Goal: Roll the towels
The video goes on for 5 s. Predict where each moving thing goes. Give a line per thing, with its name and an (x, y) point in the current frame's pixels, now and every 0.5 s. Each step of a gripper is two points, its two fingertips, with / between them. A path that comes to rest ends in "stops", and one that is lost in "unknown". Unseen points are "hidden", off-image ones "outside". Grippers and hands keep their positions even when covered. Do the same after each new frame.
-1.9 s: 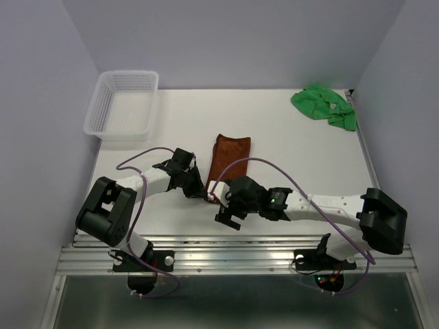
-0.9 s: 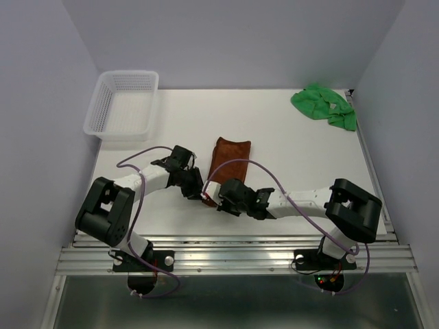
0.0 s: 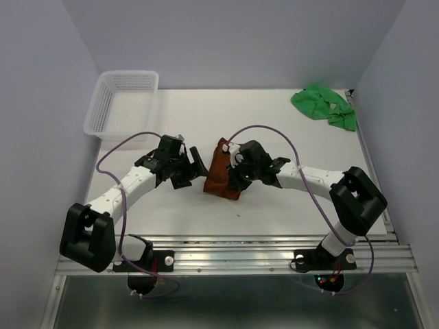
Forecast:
brown towel: (226, 171) (226, 170) (226, 169) (226, 169) (229, 168) (230, 167) (231, 166) (232, 166) (233, 164) (236, 164) (238, 164)
robot's left gripper: (192, 183)/(209, 175) (197, 187)/(214, 179) (201, 189)/(216, 183) (205, 183)/(213, 180) (207, 182)/(213, 179) (207, 182)/(213, 180) (209, 182)/(215, 180) (207, 183)/(219, 178) (205, 178)/(221, 170) (208, 176)/(223, 169) (211, 177)/(226, 170)
robot's right gripper: (227, 188)/(228, 187) (229, 183)/(230, 183) (229, 183)/(229, 183) (229, 185)/(237, 178) (243, 188)/(252, 176) (222, 194)/(228, 176) (228, 199)/(232, 185) (230, 190)/(231, 188) (229, 189)/(231, 188) (232, 183)/(233, 183) (236, 178)/(238, 179)

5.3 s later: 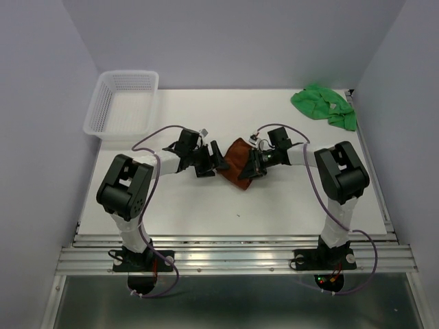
robot's left gripper: (215, 173)/(229, 167) (223, 166)/(226, 165) (220, 167)/(223, 166) (216, 172)/(219, 171) (214, 174)/(217, 172) (210, 176)/(219, 170) (203, 174)/(218, 164) (204, 170)/(220, 161) (211, 163)/(225, 154) (217, 162)/(225, 158) (218, 159)/(224, 156)
robot's right gripper: (238, 179)/(239, 179) (239, 175)/(241, 176) (231, 171)/(240, 164) (225, 188)/(233, 176) (228, 189)/(236, 177) (231, 182)/(233, 180) (231, 174)/(233, 173) (233, 169)/(234, 169) (233, 172)/(234, 172) (235, 171)/(236, 172) (238, 157)/(247, 157)

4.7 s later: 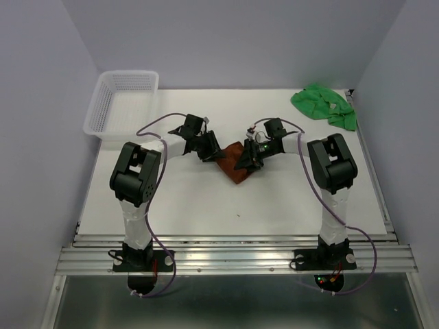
brown towel: (237, 162) (236, 162) (234, 162) (233, 162) (232, 162) (228, 165) (226, 165) (226, 161) stops
robot's left gripper: (219, 159)/(224, 157) (217, 160)/(223, 157) (216, 161)/(222, 159) (217, 162)/(222, 160) (214, 163)/(224, 159) (204, 158)/(221, 150) (199, 162)/(216, 154) (201, 168)/(217, 159) (208, 165)/(223, 154) (211, 165)/(224, 154) (214, 163)/(226, 153)
robot's right gripper: (234, 169)/(238, 172) (232, 158)/(243, 152) (223, 178)/(232, 165) (230, 181)/(238, 169) (236, 172)/(236, 171) (229, 176)/(229, 175) (227, 172)/(228, 172) (228, 165)/(229, 166) (228, 164)/(229, 164) (230, 162)/(230, 163) (233, 162)/(233, 163)

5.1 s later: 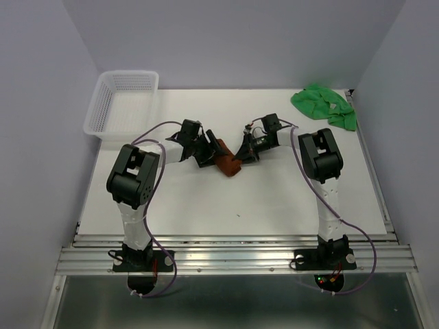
brown towel: (225, 158) (224, 153) (217, 142) (178, 86) (135, 63) (134, 73) (133, 76) (134, 83) (135, 92) (135, 94) (135, 96)
robot's left gripper: (215, 162)/(226, 153) (221, 156)/(224, 153) (212, 143)/(216, 140) (173, 87)/(177, 84) (133, 66)/(135, 62) (130, 72)/(132, 68) (131, 81)/(133, 77) (132, 89)/(134, 85) (133, 96)/(134, 92) (130, 102)/(135, 92) (130, 106)/(136, 92)
robot's right gripper: (233, 163)/(234, 163) (234, 159)/(237, 163) (239, 128)/(252, 131) (253, 119)/(271, 122) (253, 120)/(272, 123) (252, 118)/(271, 121) (250, 120)/(269, 123) stops

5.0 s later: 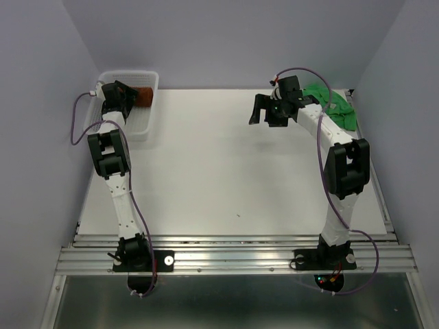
green towel: (324, 106) (324, 106) (324, 106) (324, 106) (324, 106) (324, 106) (297, 76) (250, 109) (261, 158) stops
robot's left gripper: (130, 107)/(136, 92) (128, 104)/(134, 87) (128, 99)/(134, 81) (114, 96)/(127, 77) (126, 130)/(141, 113) (130, 131)/(145, 114) (138, 137)/(154, 121) (139, 143)/(154, 127) (171, 166)/(188, 155) (191, 152)/(208, 143) (202, 151)/(217, 146)
robot's right gripper: (249, 123)/(268, 125) (249, 123)/(267, 126) (250, 122)/(268, 124) (296, 96)/(317, 103) (323, 103)/(343, 108) (331, 106)/(331, 106) (295, 57)/(295, 57) (273, 114)/(292, 113) (301, 149)/(325, 156) (304, 161)/(326, 171) (309, 158)/(330, 171)

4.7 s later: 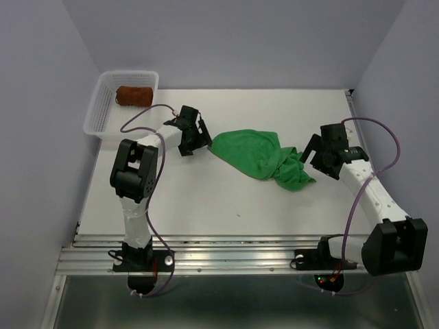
green towel: (261, 158) (261, 158) (262, 158) (260, 158) (254, 160) (250, 160) (249, 160) (247, 160) (244, 150) (242, 138) (244, 148)
robot's left gripper: (194, 153)/(211, 146) (204, 149)/(214, 146) (207, 146)/(214, 145) (206, 150)/(206, 150) (196, 155)/(196, 155) (193, 155)/(193, 155) (191, 156)/(191, 156) (190, 156)/(190, 156) (183, 155)/(183, 155) (170, 119)/(170, 119) (148, 118)/(148, 118)
robot's right gripper: (306, 161)/(328, 172) (307, 158)/(328, 170) (307, 157)/(328, 169) (303, 149)/(323, 160) (276, 139)/(293, 148) (268, 137)/(285, 146) (262, 140)/(279, 148) (266, 145)/(276, 150) (277, 139)/(277, 139) (304, 111)/(304, 111) (331, 115)/(331, 115)

